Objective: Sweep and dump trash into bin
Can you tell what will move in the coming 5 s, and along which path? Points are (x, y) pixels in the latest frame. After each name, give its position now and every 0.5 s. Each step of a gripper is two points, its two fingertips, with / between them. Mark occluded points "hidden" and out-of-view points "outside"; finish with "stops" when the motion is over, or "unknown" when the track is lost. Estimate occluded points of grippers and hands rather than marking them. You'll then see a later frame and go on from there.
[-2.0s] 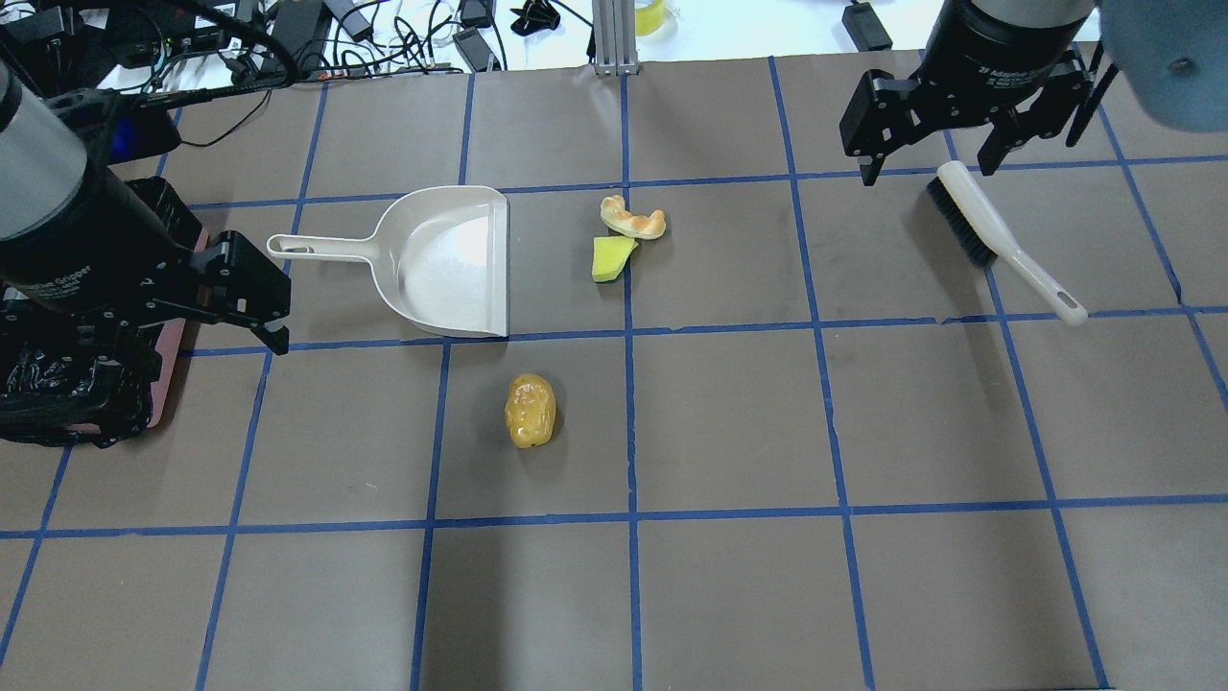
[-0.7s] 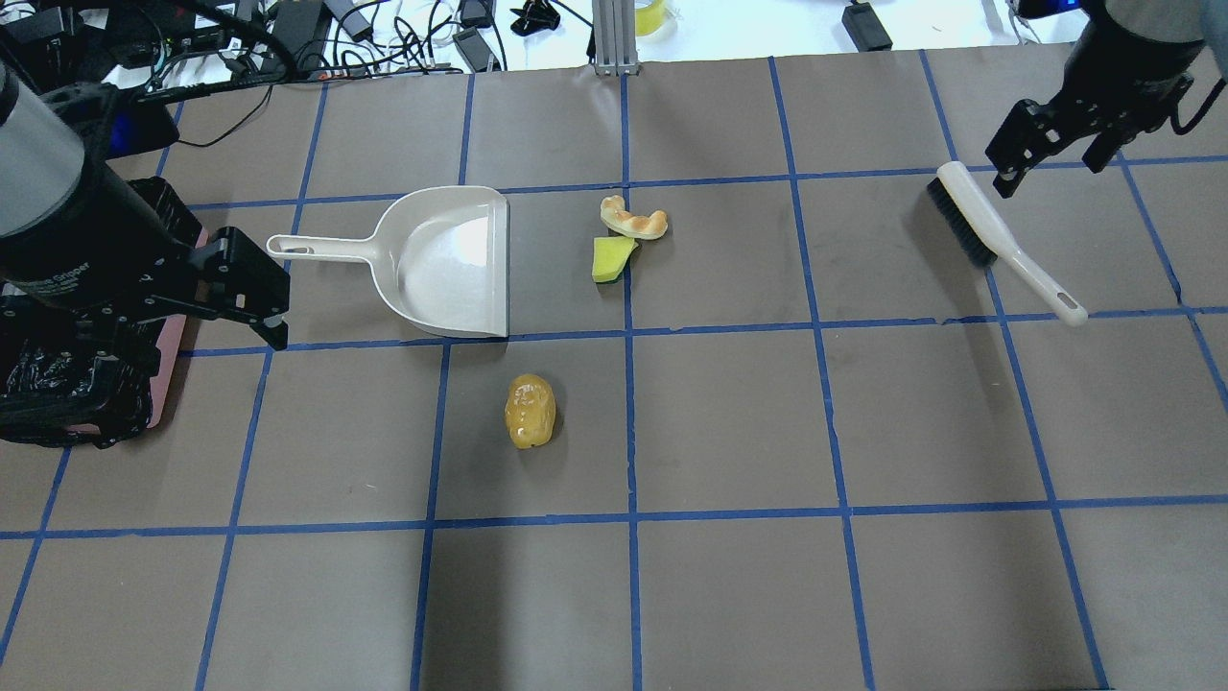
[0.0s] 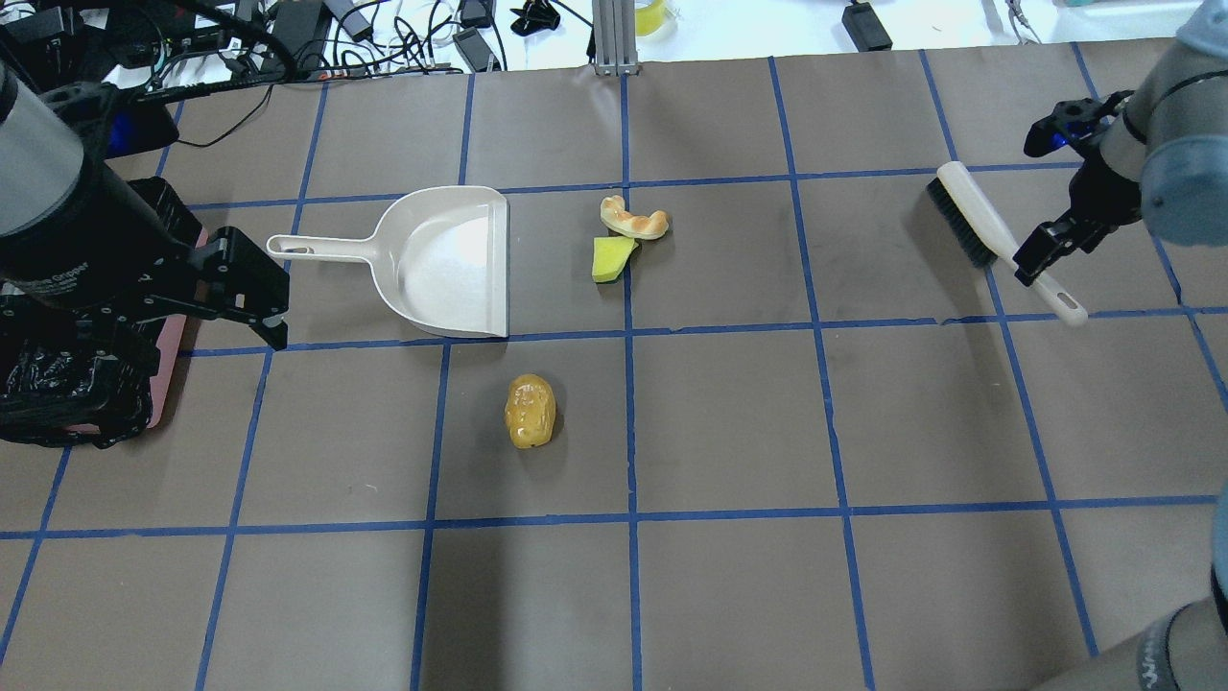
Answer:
white dustpan: (422, 259) (422, 259) (422, 259) (422, 259) (422, 259) (422, 259) (422, 259) (403, 258) stops
white brush with black bristles: (996, 234) (994, 234) (982, 236) (878, 244) (775, 252) (668, 267) (551, 282) (455, 287) (451, 278) (499, 323) (560, 415)
small croissant: (633, 219) (633, 219) (633, 219) (633, 219) (633, 219) (604, 222) (501, 246) (411, 263) stops
yellow sponge piece: (612, 257) (612, 257) (612, 257) (612, 257) (612, 257) (602, 262) hidden hidden (414, 298) stops
robot's left gripper: (165, 364)/(282, 339) (165, 364)/(282, 339) (165, 364)/(282, 340) (170, 354)/(283, 333) (177, 257)/(267, 271) (206, 192)/(249, 246) (254, 182)/(259, 244) (273, 184)/(272, 244) (280, 193)/(279, 251) (290, 192)/(288, 249) (292, 198)/(288, 254)
robot's right gripper: (1024, 275)/(1081, 246) (1027, 310)/(1064, 285) (1042, 296)/(1059, 286) (976, 282)/(996, 273) (804, 296)/(825, 290) (678, 338)/(698, 336) (559, 345)/(579, 342) (451, 357)/(472, 354) (444, 348)/(466, 345) (508, 383)/(531, 380) (559, 486)/(582, 489)

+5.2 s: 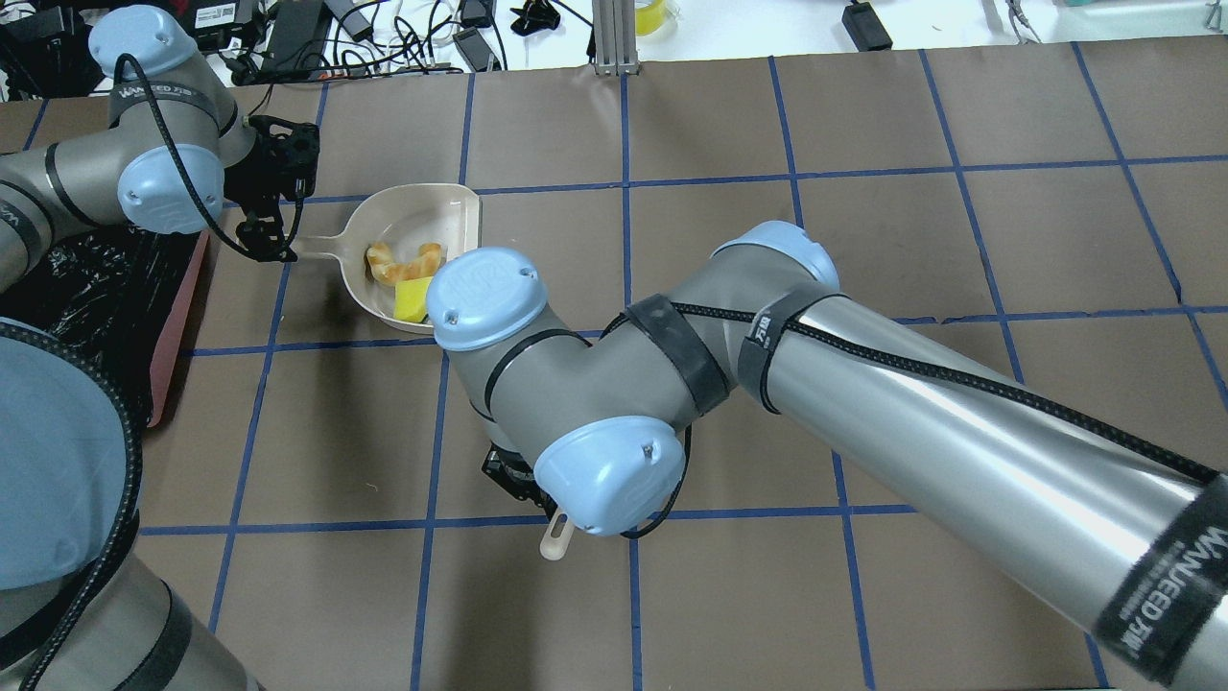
white dustpan: (393, 257) (393, 257) (393, 277) (392, 300) (391, 324) (384, 370) (378, 411) (378, 413) (373, 402) (362, 387) (354, 372)
white brush with black bristles: (581, 451) (573, 485) (558, 483) (543, 477) (529, 470) (525, 466) (517, 459) (481, 430) (433, 404) (447, 397) (490, 381)
small croissant: (403, 263) (403, 263) (401, 280) (398, 299) (395, 320) (388, 361) (382, 397) (382, 397) (365, 408) (355, 392) (357, 372)
yellow sponge piece: (414, 298) (414, 298) hidden hidden hidden hidden hidden hidden hidden hidden (407, 386)
robot's left gripper: (297, 203)/(291, 259) (297, 219)/(292, 272) (291, 242)/(289, 265) (284, 253)/(283, 274) (277, 313)/(274, 335) (261, 369)/(258, 393) (264, 395)/(261, 420) (263, 395)/(261, 420) (256, 386)/(254, 411) (243, 374)/(242, 399) (239, 371)/(241, 395)
robot's right gripper: (559, 513)/(582, 519) (519, 542)/(538, 557) (498, 534)/(514, 551) (483, 523)/(499, 540) (481, 520)/(496, 537) (480, 520)/(495, 536) (471, 510)/(488, 524) (448, 503)/(471, 508) (418, 481)/(443, 481) (433, 475)/(457, 474) (486, 459)/(509, 457)

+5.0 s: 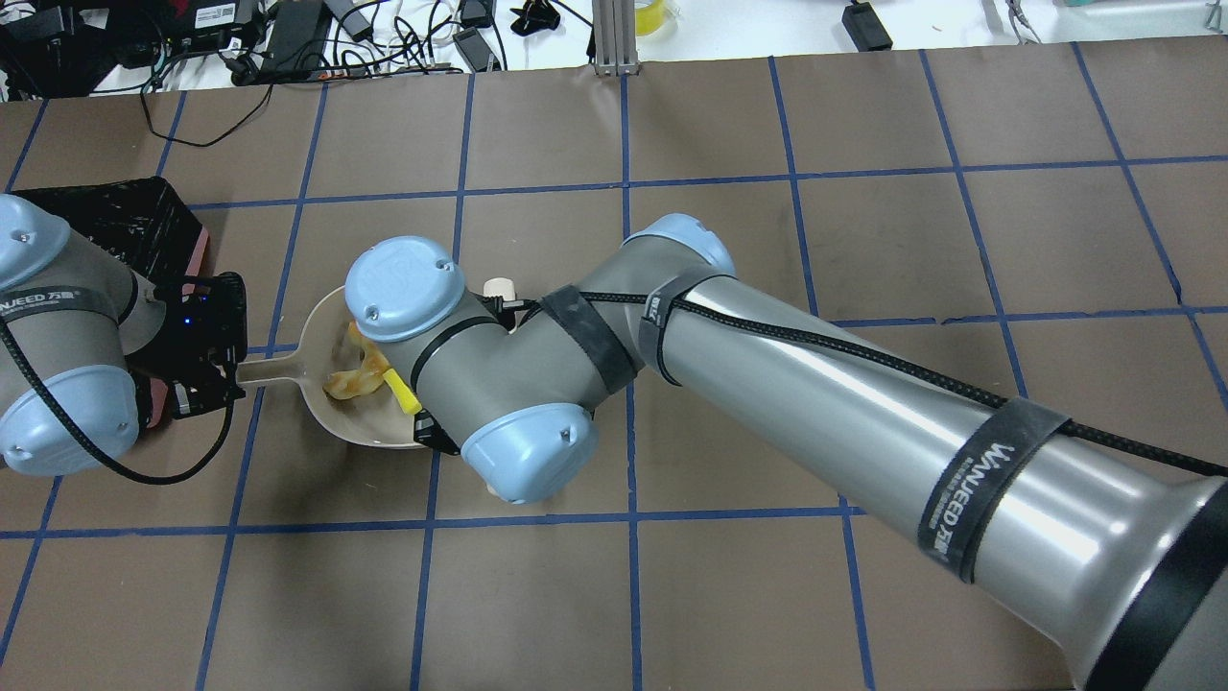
white dustpan: (353, 370) (295, 322) (119, 281) (26, 305) (10, 307) (10, 298) (6, 319) (5, 303) (4, 280) (9, 261) (26, 250)
white brush with black bristles: (493, 380) (632, 250) (817, 193) (951, 215) (983, 230) (986, 236) (993, 243) stops
small croissant: (357, 370) (290, 331) (127, 299) hidden hidden hidden hidden hidden hidden (88, 334) (88, 334)
yellow sponge piece: (407, 386) (337, 338) (173, 283) (32, 307) hidden hidden hidden hidden hidden (23, 345) (23, 345)
golden potato-shaped lump: hidden (320, 269) (150, 226) (16, 259) hidden hidden (2, 274) (38, 278) (81, 283) (109, 286) (109, 286)
robot's left gripper: (239, 370)/(240, 395) (170, 356)/(173, 380) outside outside outside outside outside outside outside outside outside
robot's right gripper: (492, 454)/(515, 452) (626, 330)/(649, 332) (822, 272)/(844, 273) (966, 279)/(988, 279) (1004, 296)/(1027, 294) (1002, 303)/(1025, 301) (1014, 309)/(1038, 306) (997, 308)/(1063, 300) (996, 284)/(1074, 274) (986, 248)/(1065, 240) (978, 245)/(1057, 237)

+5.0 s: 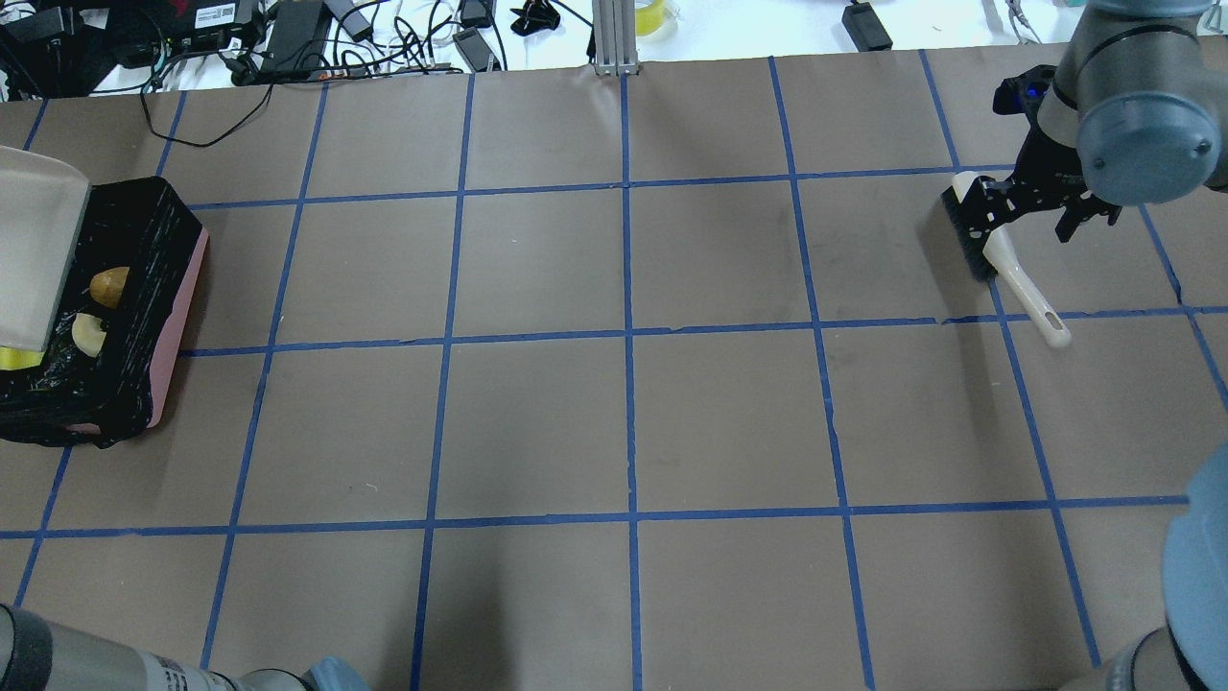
white dustpan: (27, 250) (97, 202) (263, 173) (387, 190) (428, 226) (427, 239) (426, 252) stops
robot's left gripper: outside outside (156, 158)/(154, 182) (288, 183)/(285, 204) (326, 212)/(322, 232) (327, 230)/(323, 250) (326, 241)/(321, 261) (323, 220)/(314, 268) (324, 189)/(320, 247) (338, 179)/(354, 234) (356, 186)/(388, 235)
robot's right gripper: (978, 245)/(1057, 237) (967, 226)/(1047, 220) (899, 173)/(983, 173) (831, 162)/(920, 164) (818, 166)/(907, 169) (817, 173)/(906, 175) stops

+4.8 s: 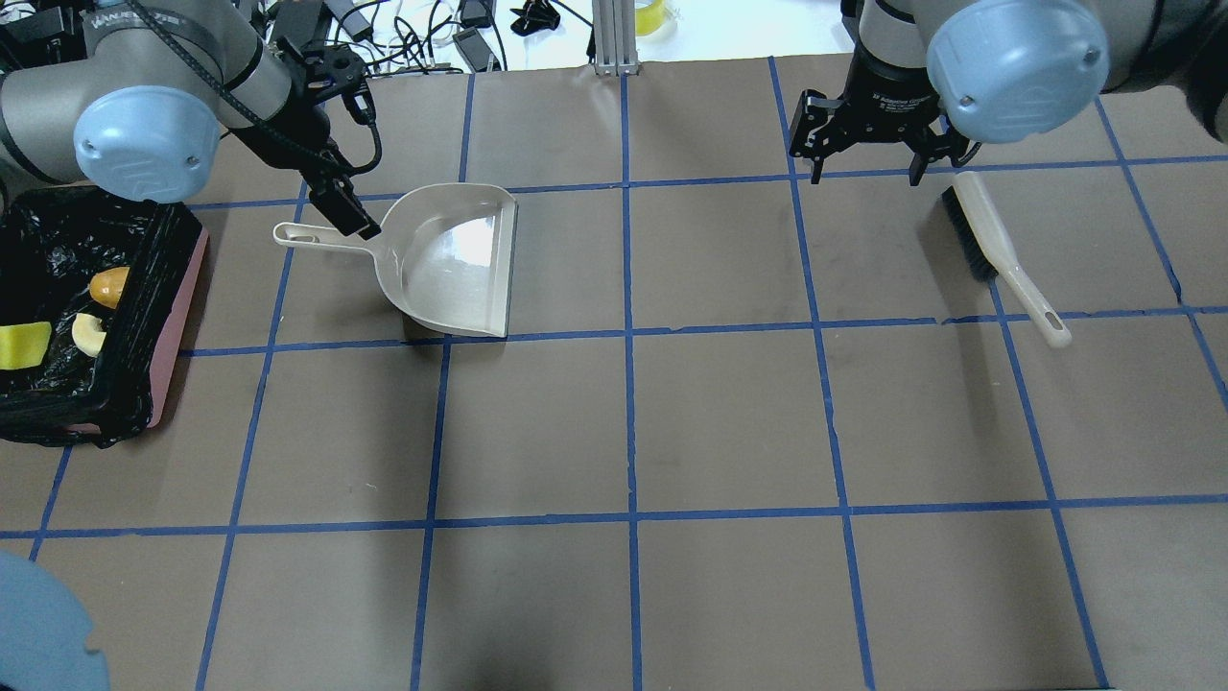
robot's left gripper: (351, 181)/(374, 234) (363, 194)/(405, 237) (354, 209)/(415, 236) (347, 221)/(418, 235) (344, 231)/(418, 239) (341, 230)/(416, 238) (325, 231)/(403, 237) (301, 227)/(384, 233) (290, 227)/(375, 235) stops

